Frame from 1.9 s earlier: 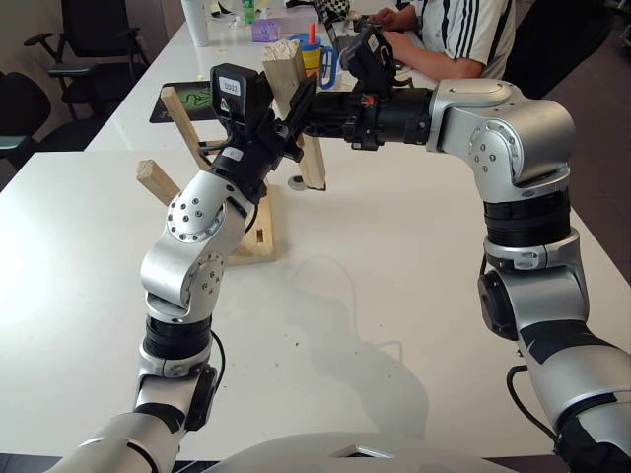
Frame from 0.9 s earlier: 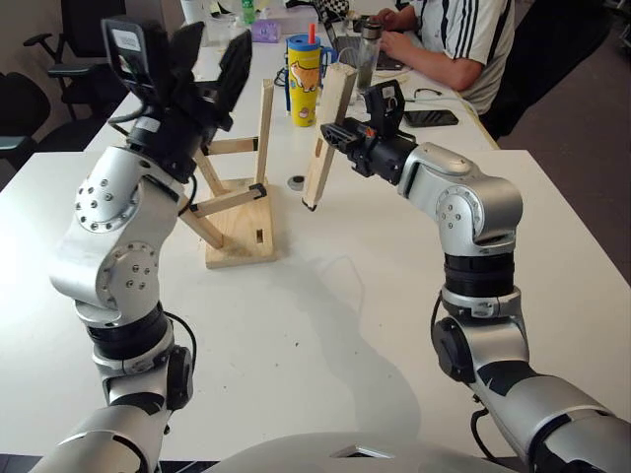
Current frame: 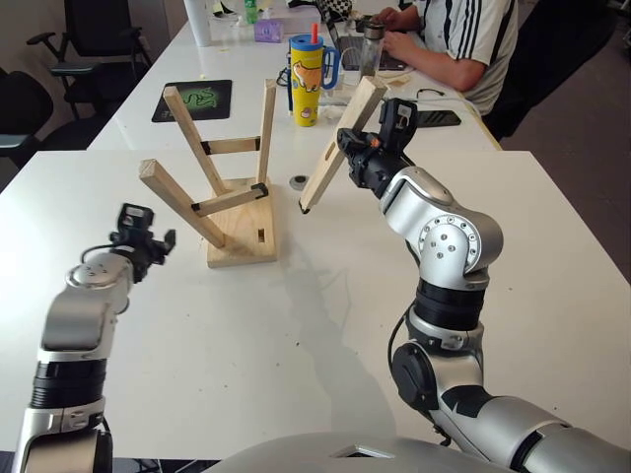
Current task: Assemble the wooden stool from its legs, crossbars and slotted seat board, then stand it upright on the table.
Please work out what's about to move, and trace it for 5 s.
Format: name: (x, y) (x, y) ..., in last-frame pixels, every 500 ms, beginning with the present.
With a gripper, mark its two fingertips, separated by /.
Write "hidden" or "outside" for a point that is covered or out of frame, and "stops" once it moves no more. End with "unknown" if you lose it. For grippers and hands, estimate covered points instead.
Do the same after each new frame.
wooden stool leg: (341, 144) (332, 147) (357, 154) (356, 146) (361, 180) (349, 191) (344, 191) (339, 193) stops
wooden stool with slotted seat: (223, 189) (233, 183) (235, 192) (251, 206) (257, 216) stops
left gripper: (130, 227)/(173, 232) (204, 231)/(235, 243) (251, 237)/(283, 252) (269, 254)/(301, 274) (276, 262)/(305, 288) stops
right gripper: (338, 134)/(350, 132) (331, 135)/(344, 134) (356, 143)/(369, 142) (352, 138)/(365, 136) (362, 169)/(375, 164) (349, 179)/(362, 174) (342, 180)/(356, 173) (334, 186)/(349, 176) (338, 184)/(352, 176) (336, 181)/(353, 175) (321, 196)/(344, 185)

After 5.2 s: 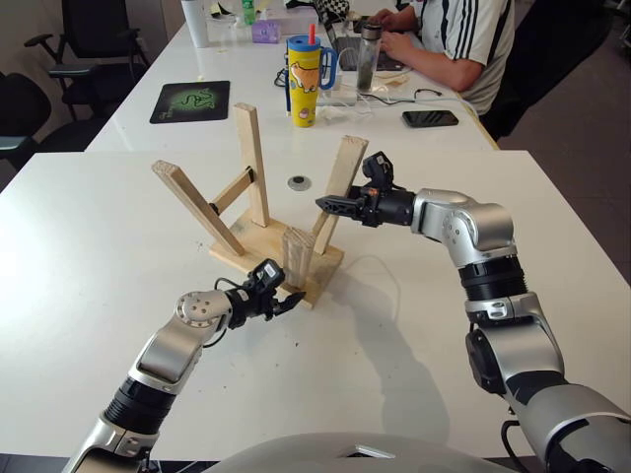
wooden stool leg: (336, 194) (339, 195) (341, 197) (343, 200) (344, 201) (342, 202) (335, 200) (333, 200) (338, 197) (329, 200) (324, 204)
wooden stool with slotted seat: (257, 220) (258, 220) (263, 218) (273, 213) (278, 205) (278, 202) (276, 198) (275, 197) (278, 197) (272, 199) (268, 200)
left gripper: (276, 266)/(305, 293) (277, 266)/(306, 293) (275, 265)/(304, 292) (267, 262)/(297, 285) (257, 255)/(288, 275) (251, 251)/(282, 271) (233, 245)/(262, 263) (206, 232)/(236, 248) (193, 203)/(234, 204) (180, 186)/(222, 185) (171, 179)/(214, 177)
right gripper: (315, 202)/(341, 189) (318, 203)/(343, 191) (325, 202)/(347, 190) (332, 204)/(354, 193) (328, 211)/(354, 201) (332, 217)/(355, 207) (347, 222)/(371, 207) (359, 215)/(387, 204) (369, 185)/(404, 182) (341, 199)/(369, 187) (394, 84)/(411, 78)

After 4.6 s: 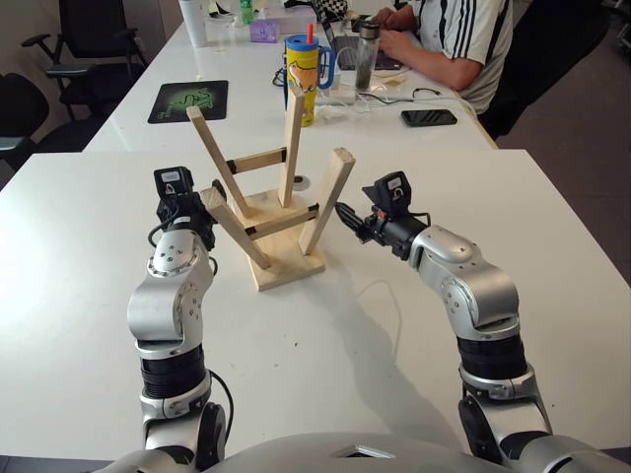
wooden stool leg: (325, 202) (324, 204) (320, 209) (322, 210) (317, 214) (315, 216) (316, 215) (309, 217) (310, 216) (315, 213) (315, 213)
left gripper: (175, 183)/(217, 181) (170, 178)/(213, 176) (166, 174)/(210, 171) (172, 173)/(215, 170) (162, 174)/(205, 172) (159, 175)/(202, 173) (165, 178)/(208, 176) (156, 184)/(200, 182) (166, 219)/(207, 222) (194, 265)/(228, 280) (257, 289)/(283, 319)
right gripper: (336, 204)/(363, 189) (408, 55)/(423, 50) (340, 111)/(350, 107) (342, 91)/(351, 88) (320, 100)/(329, 97) (343, 80)/(353, 76) (388, 50)/(399, 48) (336, 110)/(346, 107) (322, 167)/(341, 162) (326, 217)/(355, 204) (333, 189)/(355, 174)

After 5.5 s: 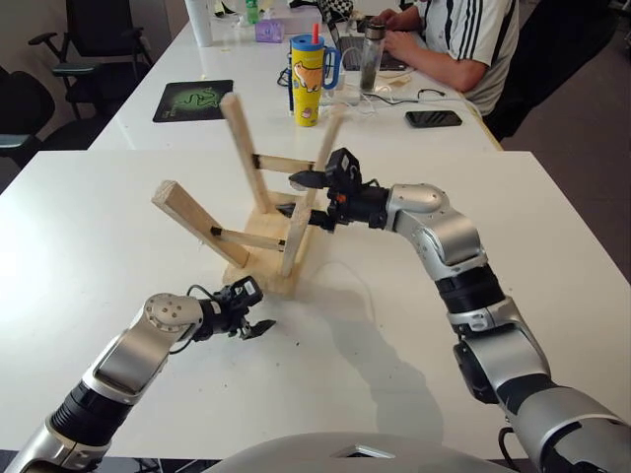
wooden stool leg: (295, 236) (292, 249) (291, 258) (294, 248) (267, 231) (258, 227) (261, 232) (267, 212) (276, 174) stops
wooden stool with slotted seat: (266, 213) (299, 220) (327, 224) (335, 219) (323, 213) (320, 212) (321, 214) (326, 209) (329, 199) (327, 201) (326, 205)
left gripper: (251, 291)/(276, 321) (241, 269)/(265, 293) (235, 250)/(259, 270) (244, 246)/(268, 263) (248, 246)/(265, 257) (250, 252)/(261, 260) (250, 263)/(258, 270) (251, 260)/(256, 267) (252, 237)/(257, 244) (251, 232)/(256, 238) (256, 249)/(260, 255)
right gripper: (275, 208)/(289, 178) outside outside (392, 251)/(410, 234) (379, 255)/(393, 243) (375, 262)/(386, 253) (378, 271)/(384, 263) (385, 267)/(389, 260) (396, 243)/(400, 236) (397, 234)/(402, 226) (390, 246)/(395, 238)

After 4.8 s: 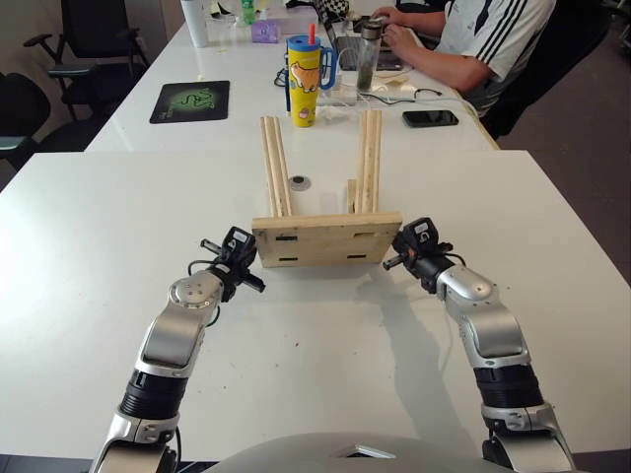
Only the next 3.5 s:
wooden stool leg: (277, 171) (278, 165) (282, 141) hidden hidden (294, 153) stops
wooden stool with slotted seat: (326, 205) (327, 200) (331, 171) (337, 141) (341, 149) (343, 159) stops
left gripper: (252, 243)/(257, 250) (258, 248)/(262, 254) (253, 208)/(258, 214) (248, 150)/(253, 158) (253, 136)/(258, 145) (241, 136)/(245, 143) (218, 184)/(222, 188) (220, 232)/(225, 233)
right gripper: (392, 242)/(397, 235) (390, 242)/(395, 235) (403, 198)/(408, 190) (423, 145)/(427, 137) (423, 131)/(428, 124) (436, 124)/(441, 119) (443, 169)/(448, 166) (426, 226)/(431, 224)

